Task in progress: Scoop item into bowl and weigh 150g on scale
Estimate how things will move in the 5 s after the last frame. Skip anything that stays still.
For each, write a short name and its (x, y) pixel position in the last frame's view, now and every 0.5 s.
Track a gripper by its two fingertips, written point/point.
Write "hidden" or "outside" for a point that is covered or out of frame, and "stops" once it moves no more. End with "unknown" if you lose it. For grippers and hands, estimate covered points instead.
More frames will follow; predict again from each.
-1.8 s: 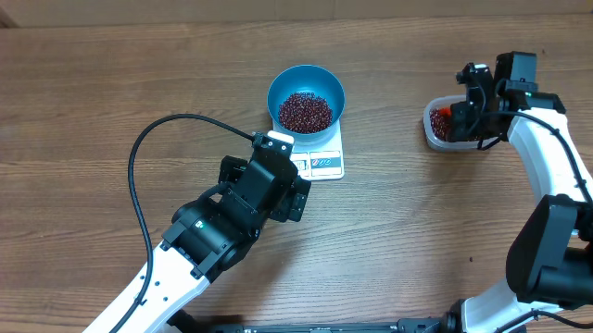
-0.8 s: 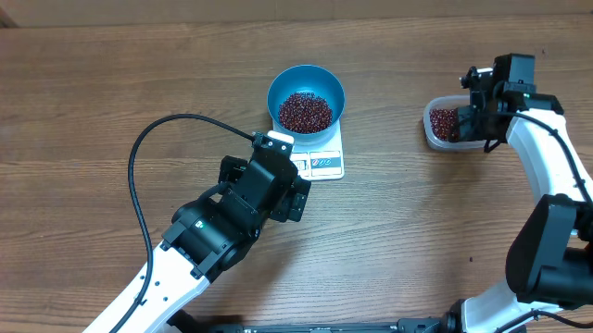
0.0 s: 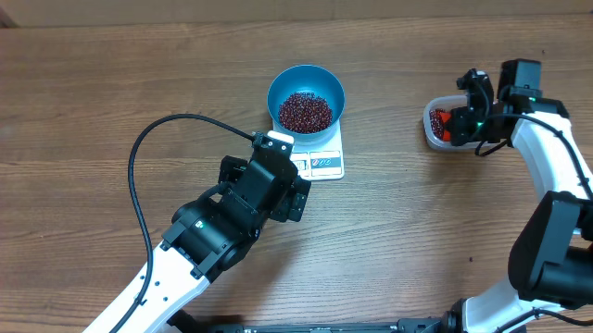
orange measuring scoop: (450, 126) (451, 126) (451, 125) (452, 125) (450, 124) (449, 123) (454, 122) (460, 121) (457, 116) (449, 106) (415, 95)
robot's right gripper: (450, 125)/(450, 125) (452, 125)/(452, 125) (455, 123)/(455, 123) (459, 124)/(459, 124) (460, 126)/(460, 126) (458, 124)/(458, 124) (467, 126)/(467, 126) (476, 122)/(476, 122) (475, 117)/(475, 117) (472, 110)/(472, 110) (437, 98)/(437, 98)

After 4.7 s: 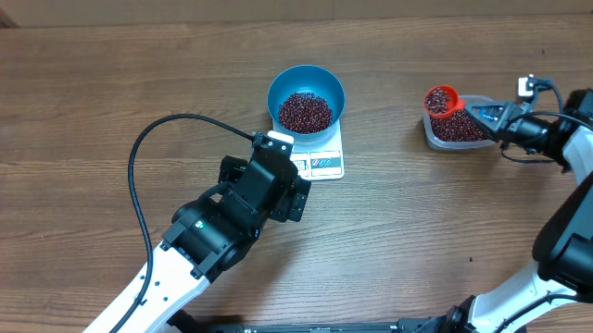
orange measuring scoop: (447, 102) (400, 90) (363, 82) (336, 79) (328, 80) (321, 81) stops
robot's right gripper: (465, 107)/(465, 107) (423, 92)/(423, 92) (379, 82)/(379, 82) (357, 78)/(357, 78) (341, 83)/(341, 83) stops

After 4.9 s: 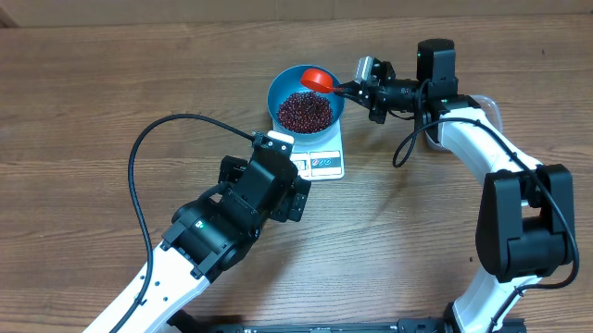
orange measuring scoop: (321, 81) (321, 81) (321, 81) (367, 76) (413, 71) (464, 101) hidden hidden (449, 124) (454, 122) (461, 123)
robot's right gripper: (343, 87)/(343, 87) (343, 87)/(343, 87) (343, 87)/(343, 87) (358, 81)/(358, 81) (431, 78)/(431, 78) (476, 110)/(476, 110) (477, 125)/(477, 125) (462, 129)/(462, 129) (448, 123)/(448, 123) (465, 121)/(465, 121) (475, 122)/(475, 122)

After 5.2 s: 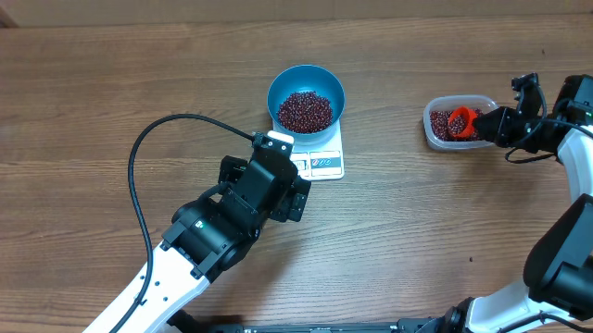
orange measuring scoop: (465, 123) (460, 109) (441, 93) (392, 81) (356, 78) (345, 78) (343, 76) stops
robot's right gripper: (478, 121)/(478, 121) (480, 108)/(480, 108) (460, 99)/(460, 99) (408, 81)/(408, 81) (374, 82)/(374, 82) (361, 80)/(361, 80) (361, 77)/(361, 77) stops

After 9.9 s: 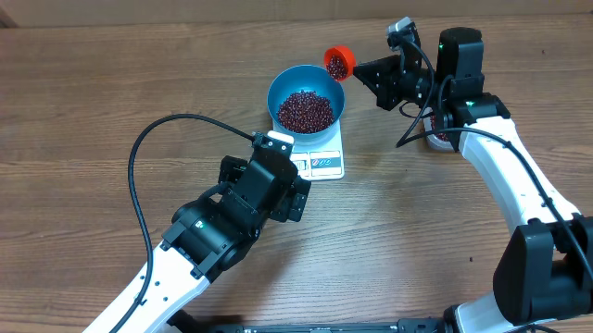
orange measuring scoop: (343, 64) (338, 67) (339, 68) (339, 69) (339, 70) (349, 71) (400, 74) (456, 96) (479, 110) (495, 112) (490, 110)
robot's right gripper: (362, 69)/(362, 69) (358, 71)/(358, 71) (358, 71)/(358, 71) (358, 72)/(358, 72) (358, 74)/(358, 74) (364, 73)/(364, 73) (423, 77)/(423, 77) (476, 99)/(476, 99) (497, 110)/(497, 110) (510, 116)/(510, 116) (490, 111)/(490, 111)

